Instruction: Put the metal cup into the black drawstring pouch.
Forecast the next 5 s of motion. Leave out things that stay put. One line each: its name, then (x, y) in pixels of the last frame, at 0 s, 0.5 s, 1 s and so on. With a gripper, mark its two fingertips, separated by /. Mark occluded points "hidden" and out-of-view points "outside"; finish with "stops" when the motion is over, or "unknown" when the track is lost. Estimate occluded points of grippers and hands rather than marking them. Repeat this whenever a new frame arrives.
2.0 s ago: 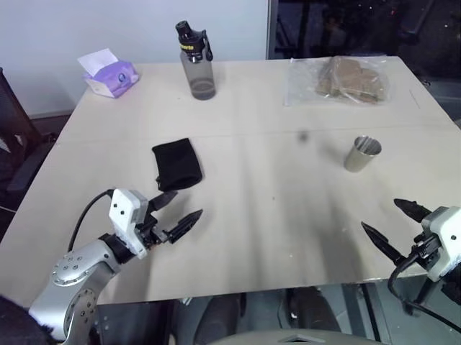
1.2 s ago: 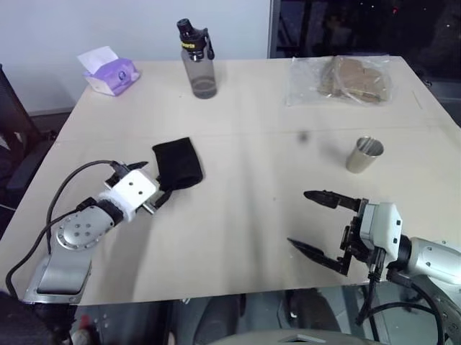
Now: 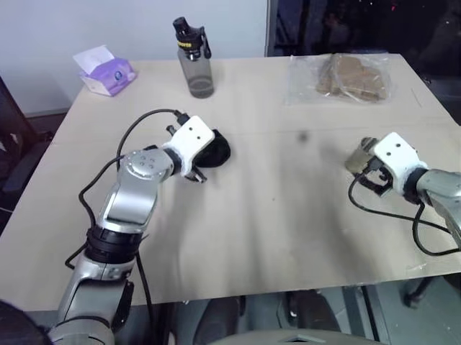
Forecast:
black drawstring pouch: (207, 149) (225, 143) (238, 139) (251, 144) (257, 142) (252, 142) (252, 142) (248, 151) stops
metal cup: (362, 154) (359, 159) (345, 160) (284, 137) (285, 136) (279, 144) (276, 165) (286, 183) (288, 181) (283, 171) (279, 160)
left gripper: (205, 140)/(215, 153) (230, 135)/(235, 144) (243, 131)/(246, 138) (262, 139)/(263, 147) (277, 138)/(277, 146) (269, 138)/(267, 147) (265, 143)/(263, 151) (259, 149)/(257, 157) stops
right gripper: (353, 172)/(372, 147) (352, 165)/(363, 153) (345, 161)/(352, 152) (288, 140)/(295, 134) (278, 141)/(285, 136) (285, 146)/(290, 141) (275, 157)/(283, 152) (282, 173)/(295, 165) (296, 181)/(312, 171) (287, 170)/(302, 165) (279, 160)/(292, 158)

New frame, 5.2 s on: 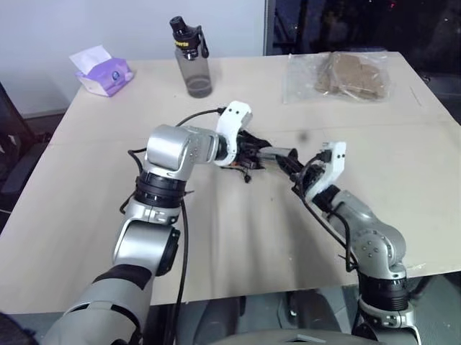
black drawstring pouch: (249, 149) (250, 150) (253, 149) (257, 157) (260, 166) (258, 155) (256, 142) (259, 139) (277, 142) (303, 151) (297, 142)
metal cup: (277, 156) hidden hidden hidden hidden hidden (260, 141) (263, 138) (274, 140) hidden hidden
left gripper: (260, 149)/(259, 157) (264, 145)/(263, 152) (270, 139)/(269, 146) (277, 142)/(277, 146) (279, 145)/(279, 149) (271, 136)/(270, 141) (263, 127)/(263, 132) (267, 123)/(267, 129) (286, 120)/(290, 127) (328, 115)/(339, 133) (329, 121)/(331, 128)
right gripper: (275, 156)/(287, 155) (268, 156)/(279, 152) (259, 155)/(270, 147) (247, 166)/(258, 148) (251, 171)/(265, 151) (254, 178)/(271, 162) (252, 182)/(270, 172) (261, 165)/(267, 161) (320, 139)/(323, 134) (337, 118)/(339, 113) (343, 112)/(345, 107)

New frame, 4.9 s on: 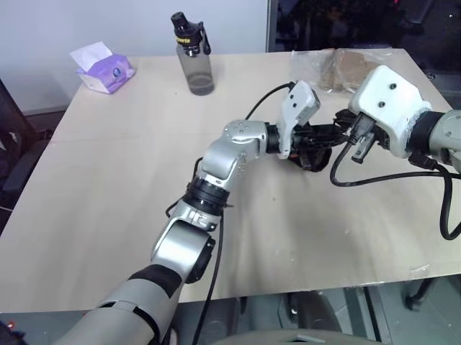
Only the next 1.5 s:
black drawstring pouch: (311, 149) (241, 114) (238, 132) (246, 154)
left gripper: (346, 129)/(348, 137) (262, 91)/(264, 93) (243, 119)/(254, 129) (230, 144)/(251, 162)
right gripper: (334, 119)/(336, 114) (377, 80)/(380, 77) (360, 148)/(377, 139) (350, 207)/(382, 191)

